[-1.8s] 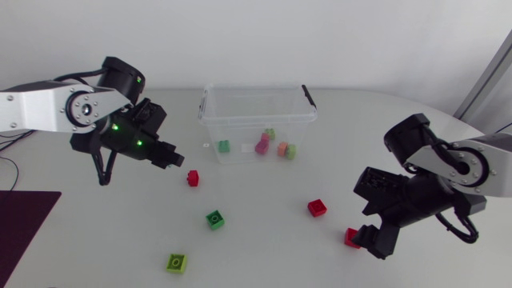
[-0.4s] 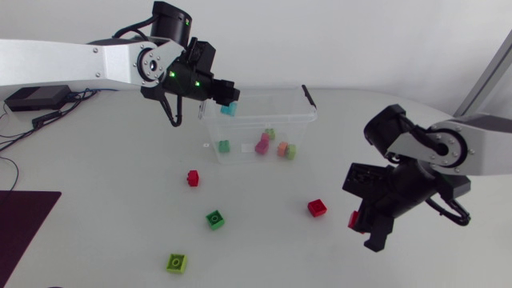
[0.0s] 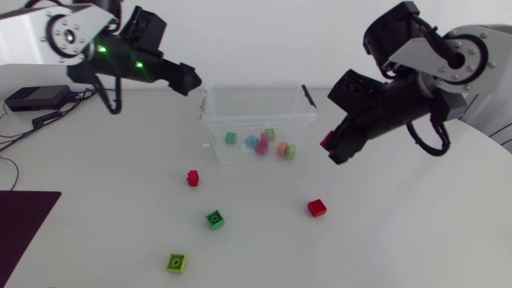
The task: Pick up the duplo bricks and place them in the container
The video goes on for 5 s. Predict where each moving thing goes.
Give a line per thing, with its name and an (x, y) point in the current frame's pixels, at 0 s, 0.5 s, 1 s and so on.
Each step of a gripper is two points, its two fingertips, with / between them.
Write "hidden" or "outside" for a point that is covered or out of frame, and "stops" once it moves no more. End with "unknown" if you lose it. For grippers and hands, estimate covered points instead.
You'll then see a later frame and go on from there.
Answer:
red duplo brick: (329, 142) (294, 83) (285, 129) (286, 138) stops
red duplo brick: (193, 178) (193, 178) (193, 178) (193, 178) (194, 178) (187, 162) (210, 119) (224, 107) (223, 142) (224, 146) (224, 146)
red duplo brick: (317, 208) (317, 208) (317, 208) (317, 208) (317, 208) (317, 208) (318, 210) (318, 211) hidden (305, 94) (278, 138)
robot's left gripper: (175, 76)/(202, 88) (158, 143)/(173, 169) (180, 165)/(182, 193) (193, 162)/(191, 186) (193, 176)/(191, 189) (188, 164)/(188, 174) (192, 93)/(197, 103) (223, 93)/(231, 99) (197, 81)/(223, 94) (165, 127)/(186, 153) (161, 202)/(163, 243)
robot's right gripper: (324, 151)/(332, 142) (291, 91)/(301, 86) (274, 88)/(299, 74) (301, 135)/(329, 118) (298, 180)/(324, 162) (302, 212)/(327, 197) (308, 217)/(328, 207) (317, 218)/(327, 213) (316, 150)/(327, 146) (294, 99)/(305, 95) (271, 103)/(292, 96)

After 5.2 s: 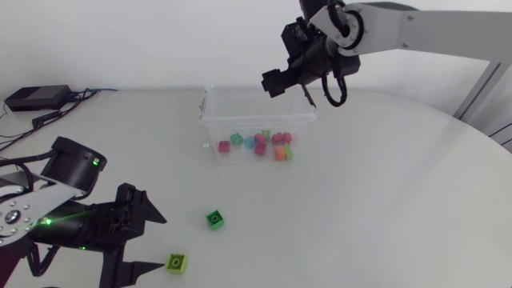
lime duplo brick: (177, 263) (177, 263) (172, 253) (146, 197) (125, 149) (115, 122) (161, 134) (206, 146) (234, 153) stops
green duplo brick: (215, 220) (215, 220) (215, 220) (215, 220) (215, 220) (214, 218) (239, 168) (264, 117) (270, 105) (246, 150) (246, 150)
robot's left gripper: (167, 226)/(162, 272) (177, 243)/(170, 286) (182, 257)/(180, 276) (153, 196)/(156, 207) (130, 148)/(138, 156) (119, 122)/(130, 128) (172, 88)/(182, 92) (231, 91)/(242, 96) (200, 79)/(223, 88) (136, 87)/(163, 94) (93, 100)/(131, 113)
robot's right gripper: (267, 93)/(295, 82) (235, 161)/(264, 136) (215, 213)/(242, 189) (203, 230)/(230, 209) (205, 232)/(228, 216) (212, 224)/(221, 217) (256, 136)/(268, 133) (276, 110)/(288, 109) (264, 96)/(275, 95) (260, 97)/(289, 90) (338, 93)/(381, 81)

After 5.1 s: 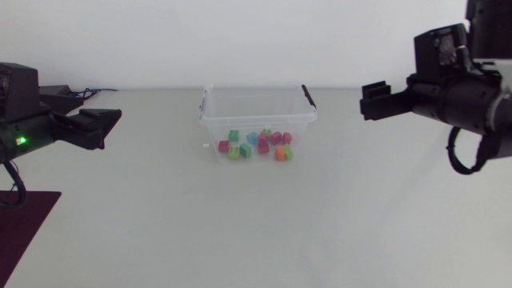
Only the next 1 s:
robot's left gripper: (87, 104)/(126, 117) (64, 121)/(109, 136) (59, 150)/(106, 161)
robot's right gripper: (356, 97)/(402, 85) (413, 129)/(469, 119) (414, 161)/(467, 155)

